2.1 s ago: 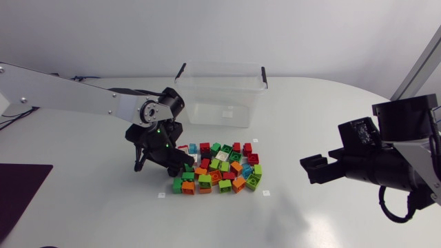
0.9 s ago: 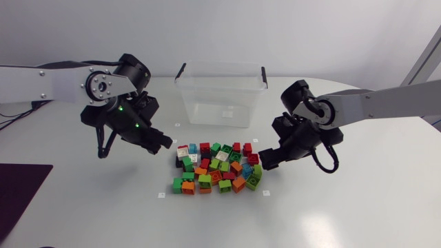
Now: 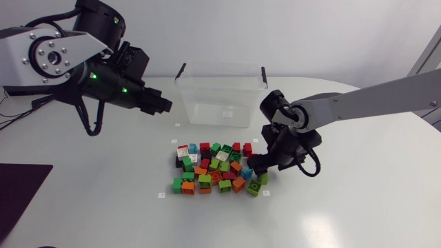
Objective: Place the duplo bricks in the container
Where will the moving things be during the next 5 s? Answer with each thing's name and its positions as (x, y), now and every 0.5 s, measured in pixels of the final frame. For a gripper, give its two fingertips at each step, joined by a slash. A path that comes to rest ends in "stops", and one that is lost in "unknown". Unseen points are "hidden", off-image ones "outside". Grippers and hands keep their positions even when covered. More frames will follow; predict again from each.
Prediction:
black duplo brick: (166, 105) (174, 80) (190, 70) (204, 71) (209, 111) (225, 119) (225, 119) (224, 119) (221, 119) (218, 119) (216, 119)
lime green duplo brick: (263, 178) (269, 183) (272, 176) (273, 163) (269, 125) (261, 84) (249, 83) (237, 112) (236, 113) stops
robot's left gripper: (157, 108)/(164, 110) (164, 85)/(172, 87) (186, 71)/(192, 72) (196, 68)/(202, 69) (192, 70)/(211, 74) (168, 61)/(196, 68) (157, 91)/(183, 104) (162, 127)/(183, 149) (173, 152)/(186, 177) (181, 153)/(191, 175) (188, 159)/(192, 167)
robot's right gripper: (257, 178)/(280, 172) (262, 186)/(279, 181) (265, 185)/(272, 182) (269, 164)/(275, 162) (263, 127)/(269, 125) (255, 85)/(261, 84) (247, 74)/(253, 73) (237, 72)/(258, 68) (257, 90)/(283, 82) (267, 135)/(291, 123) (266, 150)/(289, 135)

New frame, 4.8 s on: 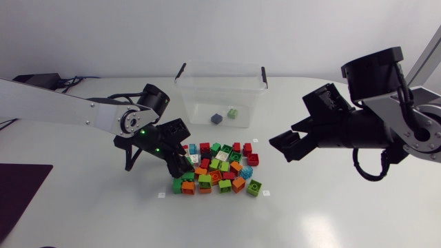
lime green duplo brick: (233, 114) (233, 114) (233, 114) (233, 114) (233, 114) (233, 114) (233, 114) (233, 114) (233, 114) (229, 112) (222, 109)
green duplo brick: (187, 164) (186, 153) (182, 137) (176, 85) (183, 68) (193, 80) (204, 97) (211, 107) stops
red duplo brick: (253, 159) (253, 159) (253, 159) (253, 159) (255, 158) (259, 137) (264, 112) (263, 91) (251, 76) (243, 88) (240, 119)
red duplo brick: (183, 150) (182, 140) hidden (181, 132) stops
robot's left gripper: (185, 156)/(192, 173) (187, 160)/(190, 168) (182, 139)/(185, 147) (175, 84)/(183, 89) (178, 70)/(187, 73) (195, 64)/(203, 66) (190, 64)/(211, 70) (160, 75)/(182, 84) (163, 102)/(178, 116) (169, 119)/(181, 132) (175, 123)/(184, 138)
robot's right gripper: (268, 146)/(291, 132) (260, 157)/(283, 141) (251, 160)/(274, 150) (245, 166)/(266, 160) (249, 165)/(258, 162) (258, 145)/(267, 142) (263, 125)/(273, 123) (258, 85)/(269, 84) (247, 79)/(256, 78) (233, 70)/(246, 69) (230, 81)/(255, 77)

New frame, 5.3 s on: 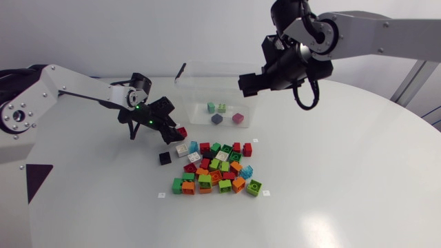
red duplo brick: (181, 132) (182, 133) (178, 132) (174, 99) (181, 76) (196, 67) (197, 103) (206, 113) (212, 114) stops
red duplo brick: (247, 149) (247, 149) (247, 149) (247, 149) (251, 150) (263, 139) (268, 117) (261, 90) (252, 75) (244, 69) (241, 81)
robot's left gripper: (177, 127)/(185, 142) (182, 133)/(187, 141) (178, 134)/(181, 139) (171, 101)/(174, 107) (184, 81)/(189, 86) (194, 70)/(200, 75) (193, 64)/(207, 70) (164, 58)/(188, 70) (153, 93)/(174, 109) (153, 119)/(168, 139) (155, 147)/(162, 169)
robot's right gripper: (243, 97)/(271, 92) (252, 141)/(279, 134) (245, 156)/(268, 151) (242, 155)/(258, 152) (243, 152)/(252, 150) (257, 141)/(263, 140) (261, 121)/(269, 121) (255, 84)/(262, 84) (245, 75)/(252, 75) (238, 70)/(244, 69) (231, 68)/(253, 65)

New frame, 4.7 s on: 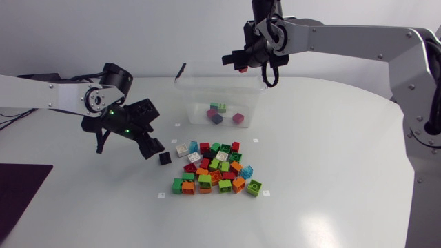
red duplo brick: (242, 68) (240, 89) (238, 111) stops
black duplo brick: (165, 158) (165, 158) (165, 158) (168, 161) (165, 146) (183, 110) (200, 74) (205, 78) (202, 115) (210, 116) (210, 116)
lime green duplo brick: (254, 187) (254, 187) (254, 187) (254, 187) (254, 187) (260, 182) (265, 176) (263, 140) (254, 96) (241, 75) (234, 77)
robot's left gripper: (153, 133)/(165, 154) (159, 146)/(165, 166) (162, 154)/(165, 170) (166, 162)/(167, 169) (163, 148)/(164, 155) (179, 123)/(182, 130) (197, 78)/(203, 83) (203, 74)/(209, 78) (185, 69)/(204, 80) (164, 86)/(183, 103) (164, 132)/(174, 157)
robot's right gripper: (235, 67)/(244, 66) (232, 72)/(258, 68) (246, 141)/(271, 129) (256, 194)/(271, 171) (249, 199)/(261, 177) (252, 198)/(258, 186) (264, 186)/(269, 177) (261, 151)/(267, 144) (250, 104)/(258, 99) (238, 84)/(245, 80) (231, 75)/(239, 72)

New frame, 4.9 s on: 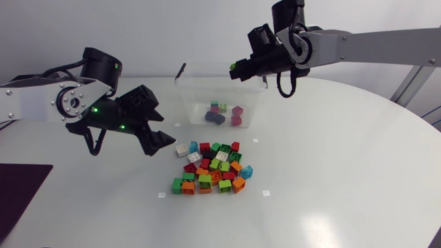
lime green duplo brick: (235, 68) (228, 113) stops
green duplo brick: (178, 185) (178, 185) (178, 185) (175, 175) (172, 165) (172, 151) (182, 121) (192, 92) (201, 69) hidden (194, 117)
translucent blue duplo brick: (246, 172) (246, 172) (246, 172) hidden hidden hidden hidden hidden hidden hidden (239, 81)
robot's left gripper: (164, 122)/(176, 146) (171, 160)/(174, 189) (176, 177)/(174, 204) (179, 185)/(178, 202) (177, 183)/(176, 193) (170, 148)/(171, 158) (180, 102)/(184, 111) (192, 75)/(198, 80) (198, 69)/(205, 73) (182, 66)/(201, 75) (158, 89)/(178, 105)
robot's right gripper: (233, 75)/(240, 73) (224, 78)/(243, 72) (230, 92)/(255, 82) (246, 156)/(269, 142) (244, 175)/(264, 162) (242, 180)/(261, 168) (243, 179)/(252, 173) (246, 163)/(254, 158) (249, 143)/(258, 138) (245, 100)/(255, 97) (233, 81)/(242, 79)

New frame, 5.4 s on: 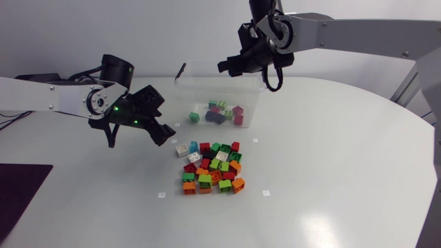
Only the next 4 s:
white duplo brick: (182, 150) (182, 150) (182, 150) (180, 145) (177, 138) (174, 113) (186, 69) (194, 77) (200, 99)
red duplo brick: (235, 147) (235, 147) (235, 147) (235, 147) (235, 147) (237, 147) (240, 148) (244, 140) (248, 130)
robot's left gripper: (162, 117)/(176, 137) (173, 141)/(181, 162) (180, 141)/(185, 161) (181, 150)/(184, 160) (178, 145)/(180, 152) (171, 116)/(174, 124) (184, 66)/(190, 73) (199, 62)/(205, 67) (201, 62)/(211, 69)
robot's right gripper: (230, 75)/(238, 74) (225, 74)/(246, 70) (237, 103)/(263, 96) (234, 145)/(258, 136) (231, 149)/(252, 143) (233, 148)/(251, 144) (234, 150)/(249, 146) (235, 152)/(245, 149) (240, 142)/(248, 139)

